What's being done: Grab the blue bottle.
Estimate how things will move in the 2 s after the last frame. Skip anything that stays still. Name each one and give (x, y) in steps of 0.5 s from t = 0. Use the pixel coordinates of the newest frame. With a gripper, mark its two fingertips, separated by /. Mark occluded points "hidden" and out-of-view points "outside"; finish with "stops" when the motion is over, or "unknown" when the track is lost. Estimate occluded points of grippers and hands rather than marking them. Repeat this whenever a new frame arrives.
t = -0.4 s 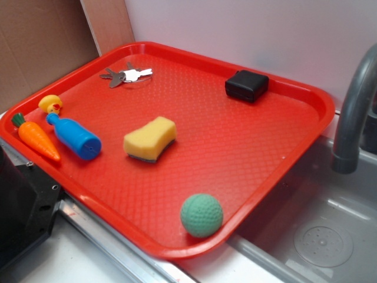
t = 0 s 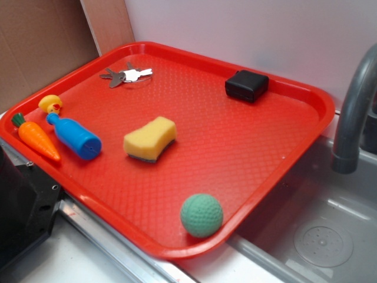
blue plastic bottle: (75, 137) (75, 137) (75, 137) (77, 123) (78, 110)
orange toy carrot: (35, 137) (35, 137) (35, 137) (30, 126) (25, 116)
robot's right gripper: outside (32, 47)/(79, 48) (33, 113)/(81, 97) (71, 150)/(113, 133) (70, 128)/(108, 118)

